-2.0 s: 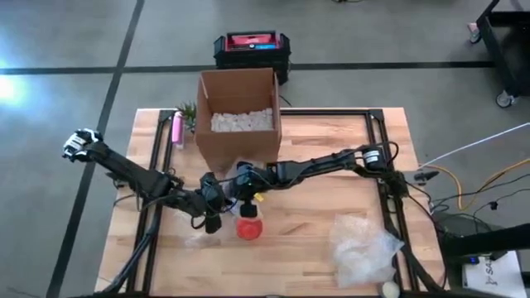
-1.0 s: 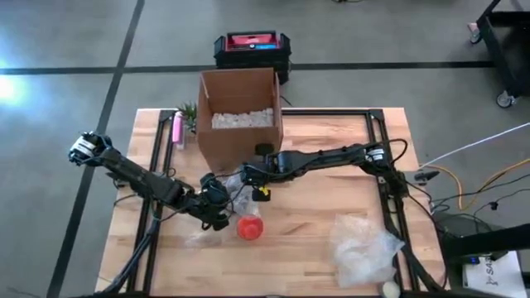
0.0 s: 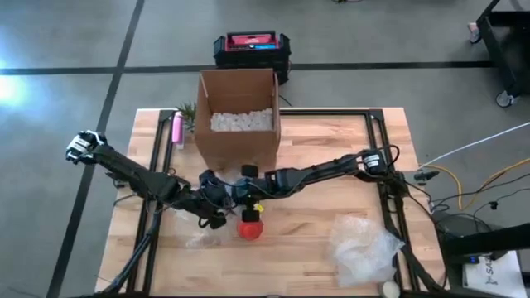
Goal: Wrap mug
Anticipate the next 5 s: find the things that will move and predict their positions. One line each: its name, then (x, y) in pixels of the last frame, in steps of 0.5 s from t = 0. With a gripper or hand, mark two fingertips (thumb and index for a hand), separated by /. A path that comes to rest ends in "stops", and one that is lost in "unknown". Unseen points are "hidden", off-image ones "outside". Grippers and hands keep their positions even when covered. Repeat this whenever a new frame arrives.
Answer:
bubble wrap sheet: (212, 211) (212, 209) (215, 208) (214, 208) (213, 208) (212, 207) (210, 204) (207, 196) stops
left gripper: (228, 197)/(230, 203) (227, 192)/(231, 204) (230, 195)/(234, 207) (230, 195)/(234, 205) (230, 194)/(233, 204) (228, 193)/(231, 201) (224, 192)/(227, 198) (220, 186)/(223, 189) (219, 180)/(222, 184) (221, 180)/(224, 184) (224, 181)/(227, 185)
right gripper: (231, 190)/(231, 198) (231, 190)/(231, 196) (232, 185)/(232, 191) (232, 185)/(233, 192) (232, 185)/(233, 192) (231, 186)/(233, 192) (229, 187)/(230, 193) (228, 187)/(229, 193) (228, 185)/(229, 191) (227, 182)/(229, 188) (226, 180)/(228, 185)

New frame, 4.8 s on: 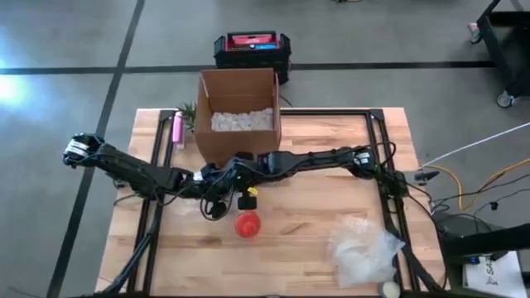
bubble wrap sheet: (208, 193) (208, 193) (209, 194) (211, 193) (211, 194) (211, 196) (213, 199) (216, 202) (218, 203) (219, 204) (223, 202)
left gripper: (224, 180)/(226, 185) (226, 182)/(228, 186) (228, 183)/(231, 187) (226, 182)/(228, 186) (224, 183)/(226, 188) (222, 185)/(225, 190) (216, 188)/(218, 193) (208, 191)/(210, 196) (205, 194)/(206, 199) (203, 197)/(204, 202) (210, 194)/(211, 199)

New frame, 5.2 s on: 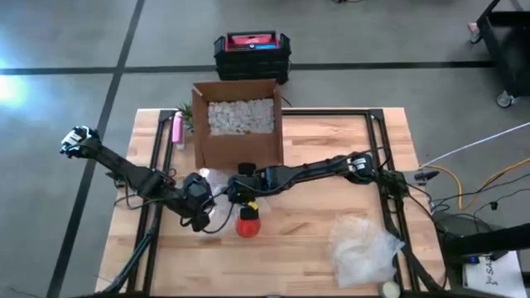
left gripper: (212, 192)/(214, 198) (221, 194)/(223, 199) (225, 195)/(226, 200) (228, 196)/(230, 201) (230, 195)/(232, 200) (232, 194)/(234, 199) stops
right gripper: (223, 189)/(224, 194) (225, 184)/(226, 190) (229, 187)/(230, 193) (232, 189)/(233, 197) (233, 188)/(234, 197) (232, 183)/(233, 194) (231, 179)/(233, 191) (230, 180)/(231, 193) (234, 183)/(235, 194) (234, 181)/(236, 191) (234, 185)/(235, 194)

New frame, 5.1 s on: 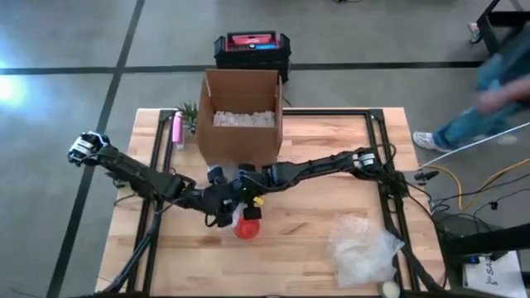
red cup: (246, 226) (246, 226) (246, 226) (246, 226) (246, 226) (246, 226) (246, 226) (254, 221) (264, 215) (289, 201) (321, 186)
left gripper: (235, 192)/(237, 197) (226, 187)/(231, 202) (226, 192)/(230, 207) (230, 193)/(233, 203) stops
right gripper: (234, 186)/(234, 195) (233, 188)/(234, 194) (233, 187)/(233, 193) (232, 186)/(233, 193) (233, 185)/(235, 197) (240, 204)/(245, 221) (240, 216)/(248, 233) (246, 214)/(255, 231) (255, 209)/(263, 225) (279, 196)/(285, 212) (312, 180)/(316, 197)
person's hand: (479, 104)/(481, 112) (431, 89)/(436, 96) (365, 77)/(371, 83) (293, 79)/(298, 85) (268, 71)/(272, 77) outside outside outside outside (80, 105)/(85, 115) outside

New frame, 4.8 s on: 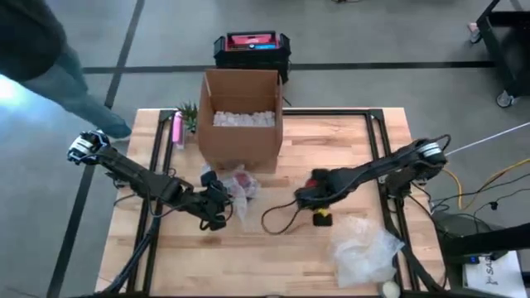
cardboard box: (240, 119) (240, 119) (240, 119) (240, 119) (240, 119) (240, 119) (240, 119) (240, 119) (241, 124) (242, 129) (243, 132)
red cup: (316, 187) (327, 185) hidden (330, 185) stops
bubble wrap sheet: (234, 192) (234, 192) (234, 192) (234, 192) (235, 192) (236, 190) (237, 191) (238, 192) (240, 202) (241, 212) (242, 217)
maroon mug: (242, 181) (242, 181) (242, 181) (242, 181) (242, 181) (241, 181) (243, 183) (244, 184) (247, 195) (250, 206) (252, 213)
left gripper: (229, 196)/(231, 201) (229, 196)/(231, 201) (229, 196)/(231, 201) (228, 195)/(230, 201) (222, 190)/(224, 199) (216, 185)/(220, 199) (223, 189)/(226, 199) (230, 193)/(231, 199) (233, 200)/(234, 206) (235, 207)/(236, 213) (239, 210)/(239, 217)
right gripper: (308, 181)/(312, 198) (318, 179)/(322, 196) (311, 176)/(312, 196) (273, 183)/(273, 201) (258, 185)/(258, 204) (254, 184)/(254, 201) (252, 188)/(253, 201) (250, 191)/(251, 201) (254, 199)/(255, 208) (257, 206)/(259, 215) (258, 211)/(260, 219)

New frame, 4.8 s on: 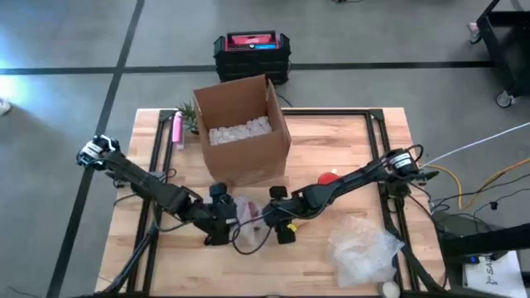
bubble wrap sheet: (243, 218) (242, 217) (242, 215) (240, 214) (239, 213) (243, 213) (235, 211) (240, 211) (245, 211) stops
left gripper: (237, 211)/(238, 217) (241, 210)/(242, 217) (246, 208)/(247, 216) (234, 203)/(234, 215) (223, 200)/(224, 215) (239, 207)/(240, 216) (215, 203)/(218, 209) (227, 205)/(229, 212) (238, 208)/(240, 214) (240, 209)/(243, 216) (247, 206)/(249, 212)
right gripper: (259, 211)/(262, 219) (255, 210)/(257, 219) (251, 210)/(253, 218) (250, 209)/(252, 217) (250, 209)/(252, 217) (250, 209)/(252, 217) (250, 208)/(252, 216) (251, 204)/(253, 215) (252, 200)/(254, 213) (247, 201)/(248, 213) (251, 201)/(252, 209)
person's hand: outside outside outside outside (49, 116)/(46, 126) (44, 139)/(42, 150) outside outside outside outside outside

